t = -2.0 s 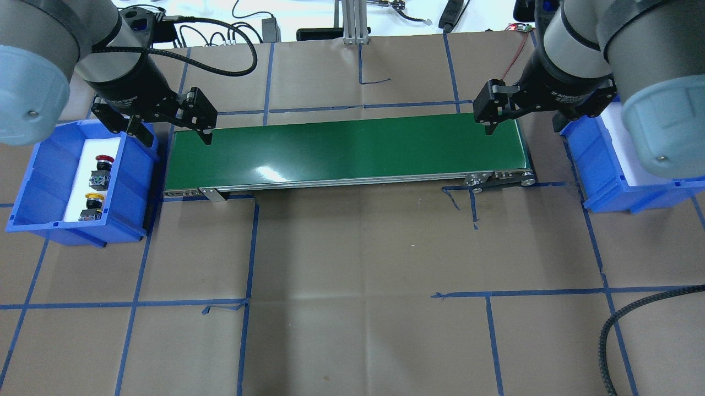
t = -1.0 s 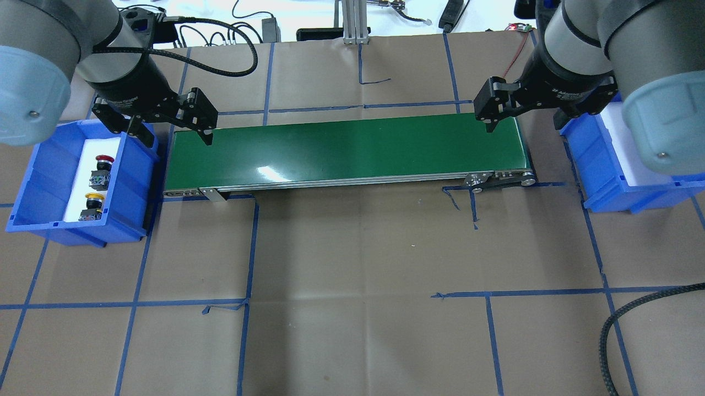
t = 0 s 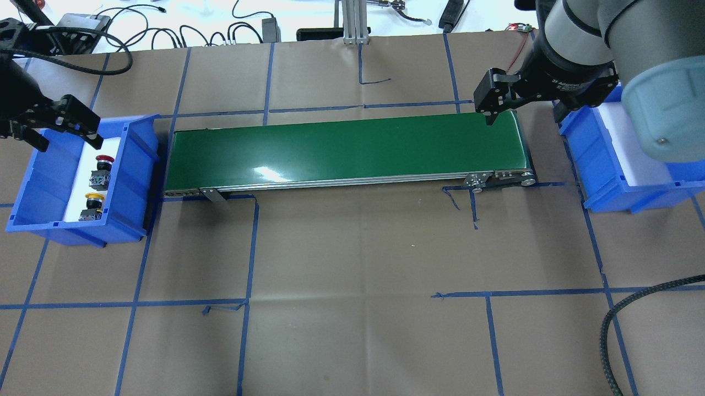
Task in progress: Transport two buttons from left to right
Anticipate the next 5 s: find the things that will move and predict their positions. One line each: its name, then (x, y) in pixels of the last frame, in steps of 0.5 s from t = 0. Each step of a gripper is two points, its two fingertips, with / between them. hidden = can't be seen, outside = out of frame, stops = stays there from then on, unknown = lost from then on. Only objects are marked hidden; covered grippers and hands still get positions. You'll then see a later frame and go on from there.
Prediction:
yellow-capped push button: (93, 207) (93, 207) (93, 207) (93, 207) (93, 207) (93, 207) (82, 200) (69, 191) (50, 176) (92, 149) (140, 123)
robot's left gripper: (49, 148)/(99, 145) outside/(43, 165) (14, 184)/(59, 182) (49, 197)/(90, 196) (69, 206)/(107, 204) (79, 213)/(116, 212) (86, 213)/(112, 213) (83, 205)/(100, 204) (47, 175)/(65, 174) (50, 139)/(69, 139) (132, 122)/(152, 122)

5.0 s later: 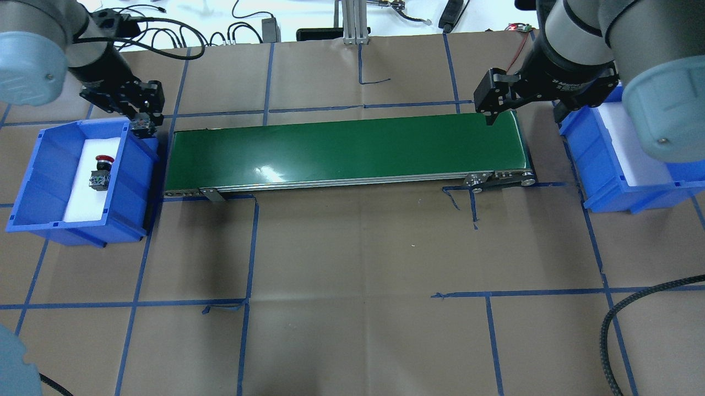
yellow-capped push button: (143, 121) (214, 135) (233, 150) (243, 154) (254, 153) (263, 152) (272, 150) (281, 149) (290, 149) (299, 148) (308, 147)
robot's left gripper: (139, 122)/(158, 122) (212, 136)/(230, 137) (229, 152)/(246, 153) (218, 141)/(251, 143) (199, 120)/(240, 122) (174, 105)/(220, 106) (115, 101)/(161, 101) (41, 117)/(85, 118) (21, 140)/(63, 140) (48, 153)/(87, 154) (70, 166)/(106, 167)

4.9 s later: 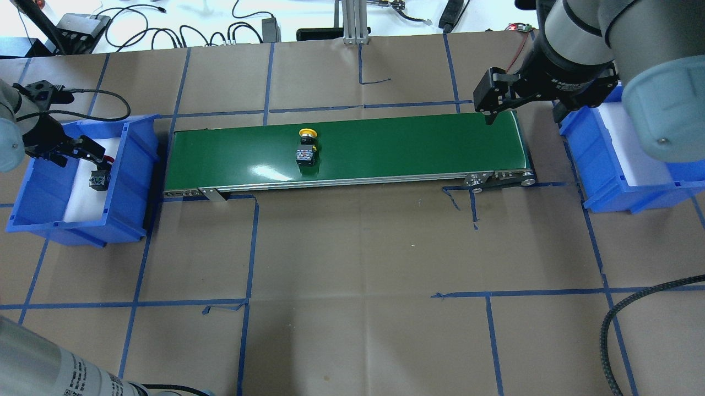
yellow-capped push button: (306, 147) (316, 146) (326, 146) (336, 145) (345, 145) (355, 144) (364, 143) (375, 142) (385, 142) (395, 141) (405, 140)
red-capped push button: (101, 173) (101, 173) (98, 169) (95, 164) (76, 152) (83, 138) (109, 125) (148, 134) (188, 145) (200, 149) (210, 153)
robot's left gripper: (66, 163)/(103, 164) (79, 172)/(114, 173) (86, 176)/(117, 177) (91, 172)/(107, 172) (71, 158)/(88, 158) (46, 144)/(65, 144) (98, 130)/(118, 129) (164, 137)/(184, 135) (183, 148)/(201, 147) (195, 156)/(212, 154) (182, 153)/(218, 150)

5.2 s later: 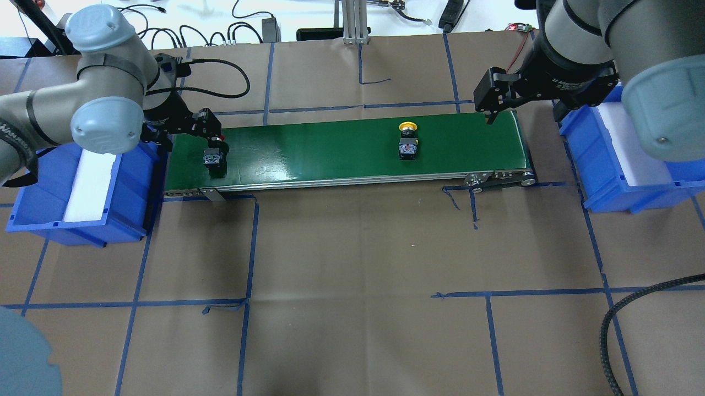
yellow-capped push button: (408, 140) (418, 140) (427, 139) (438, 137) (447, 137) (457, 137) (467, 136) (475, 136) (485, 135) (491, 136) (502, 129)
red-capped push button: (214, 153) (225, 152) (233, 151) (243, 150) (252, 149) (261, 148) (271, 148) (280, 147) (289, 147) (298, 146) (308, 145)
robot's left gripper: (173, 149)/(214, 145) (151, 147)/(198, 142) (148, 153)/(199, 148) (157, 155)/(210, 150) stops
robot's right gripper: (491, 118)/(553, 116) (491, 117)/(553, 116) (491, 118)/(553, 116) (491, 118)/(553, 116) (491, 117)/(554, 115) (488, 119)/(548, 118) (472, 111)/(524, 110) (479, 113)/(524, 114) (470, 122)/(511, 126) (471, 135)/(504, 138) (492, 132)/(510, 133)

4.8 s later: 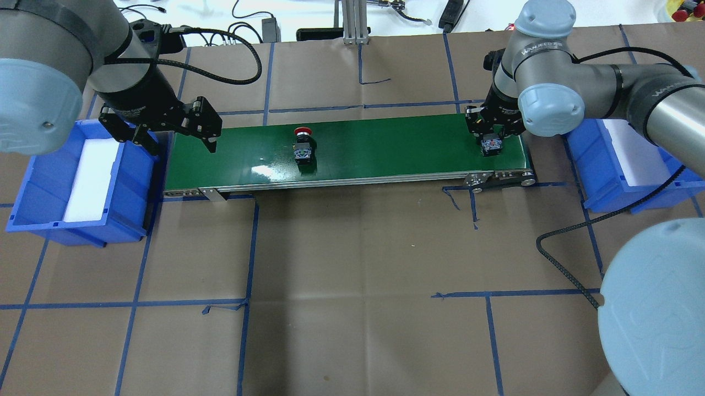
yellow-capped push button: (490, 136) (543, 118) (637, 94) (658, 136) (647, 162) (637, 169) stops
red-capped push button: (303, 145) (312, 145) (320, 144) (331, 143) (341, 143) (350, 142) (359, 142) (369, 141) (379, 141) (389, 140) (399, 139)
robot's right gripper: (480, 139)/(499, 140) (521, 111)/(540, 112) (619, 94)/(640, 92) (650, 138)/(669, 135) (633, 170)/(651, 169) (625, 176)/(643, 175) (621, 170)/(659, 169) (637, 144)/(682, 141) (649, 82)/(703, 72) (588, 66)/(641, 63) (529, 87)/(580, 91)

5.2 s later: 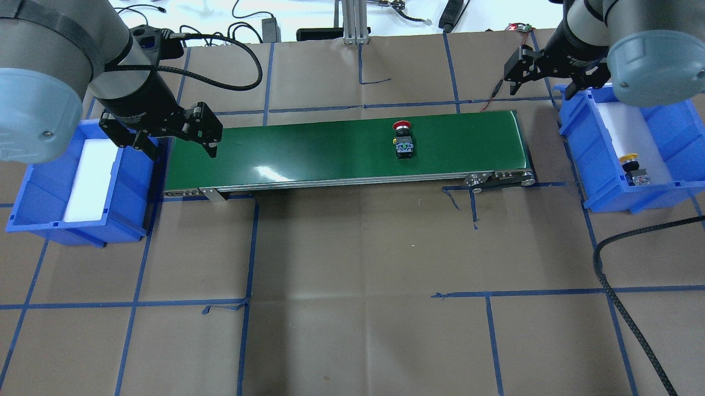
red-capped push button: (403, 139) (413, 139) (423, 138) (433, 137) (444, 136) (454, 136) (465, 136) (512, 117) (577, 88) (624, 76) (639, 93)
robot's right gripper: (516, 89)/(566, 95) (502, 96)/(551, 103) (490, 114)/(536, 121) (457, 120)/(498, 128) (456, 118)/(497, 121) (451, 122)/(491, 125) (449, 133)/(487, 136) (461, 137)/(479, 138) (520, 92)/(540, 93) (642, 76)/(663, 74) (642, 98)/(661, 96)

